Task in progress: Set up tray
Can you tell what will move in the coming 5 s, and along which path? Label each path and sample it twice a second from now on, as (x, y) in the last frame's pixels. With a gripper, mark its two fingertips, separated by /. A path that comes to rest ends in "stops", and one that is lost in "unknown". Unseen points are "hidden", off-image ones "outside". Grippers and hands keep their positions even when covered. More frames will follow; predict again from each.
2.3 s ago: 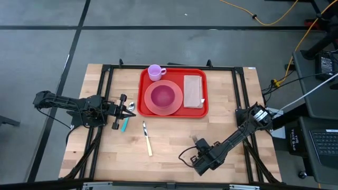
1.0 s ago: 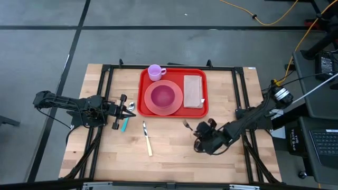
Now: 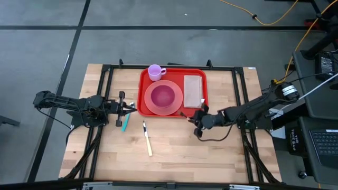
fork with peach handle: (190, 119) (187, 116) (185, 113) (183, 108) (187, 96) (192, 89) (195, 88) (194, 91) stops
robot's right gripper: (189, 121)/(189, 119) (184, 115)/(185, 113) (183, 113)/(184, 112) (183, 111)/(183, 110) (186, 96)/(187, 95) (193, 86)/(194, 86) (194, 90)/(195, 90) (192, 92)/(194, 92) stops

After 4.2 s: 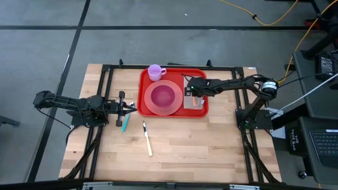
robot's left gripper: (137, 110)/(137, 110) (137, 110)/(137, 110) (137, 110)/(137, 110) (137, 110)/(137, 110) (137, 110)/(137, 110) (137, 110)/(137, 110) (138, 109)/(138, 109) (138, 110)/(138, 110) (139, 107)/(139, 109) (135, 106)/(136, 109) (130, 115)/(132, 117)
robot's right gripper: (193, 93)/(194, 93) (193, 93)/(194, 93) (192, 94)/(194, 94) (192, 94)/(194, 94) (191, 85)/(194, 84) (183, 88)/(185, 86) (178, 97)/(178, 94) (179, 95)/(180, 92) stops

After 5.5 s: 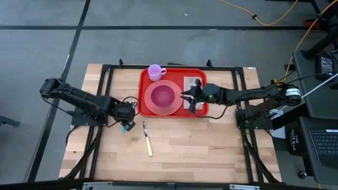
spoon with teal handle: (127, 117) (127, 117) (127, 117) (127, 117) (127, 117) (127, 117) (127, 117) (129, 117) (132, 118) (128, 115) (134, 110)
robot's left gripper: (126, 120)/(128, 122) (123, 124)/(125, 126) (123, 127)/(126, 129) (123, 126)/(125, 128) (126, 127)/(129, 129) (125, 126)/(130, 129) (124, 125)/(130, 128) (125, 128)/(130, 130) (126, 128)/(127, 129) (120, 124)/(122, 126) (128, 120)/(130, 122)

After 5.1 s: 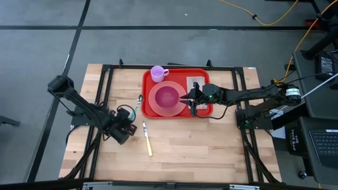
spoon with teal handle: (135, 110) (151, 105) (155, 93) (154, 87) (155, 85) (158, 86) (157, 89) (157, 89) (158, 88) (156, 85) (157, 85)
robot's left gripper: (130, 120)/(132, 121) (145, 114)/(146, 116) (151, 101)/(153, 103) (151, 93)/(152, 94) (152, 90)/(154, 92) (155, 89)/(157, 91) (154, 91)/(156, 92) (155, 91)/(156, 93) (156, 90)/(158, 92) (154, 86)/(156, 88) (155, 86)/(157, 88)
robot's right gripper: (180, 101)/(180, 98) (180, 101)/(180, 98) (179, 101)/(180, 98) (175, 95)/(176, 92) (167, 95)/(167, 92) (160, 93)/(161, 90) (160, 93)/(161, 90) (160, 93)/(162, 87) (157, 89)/(159, 84) (156, 87)/(159, 82) (156, 86)/(159, 81)

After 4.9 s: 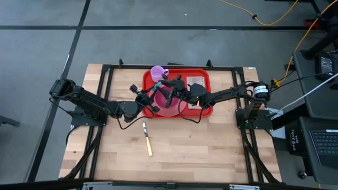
spoon with teal handle: (157, 85) (158, 84) (158, 83) (158, 84) (157, 86) (156, 89) (160, 88) (179, 85) (187, 84) (192, 85) (191, 91)
robot's left gripper: (155, 86)/(157, 88) (155, 86)/(157, 87) (156, 85)/(158, 87) (156, 86)/(158, 88) (157, 90)/(160, 94) (150, 92)/(155, 98) (145, 103)/(148, 107) (145, 103)/(146, 104) (149, 106)/(149, 106) (148, 99)/(148, 99) (148, 99)/(148, 99)
robot's right gripper: (156, 86)/(159, 81) (156, 87)/(159, 81) (157, 84)/(158, 83) (157, 84)/(158, 83) (156, 87)/(157, 86) (156, 90)/(156, 89) (159, 89)/(160, 88) (178, 88)/(178, 86) (188, 86)/(189, 85) (192, 87)/(193, 87) (191, 95)/(191, 94)

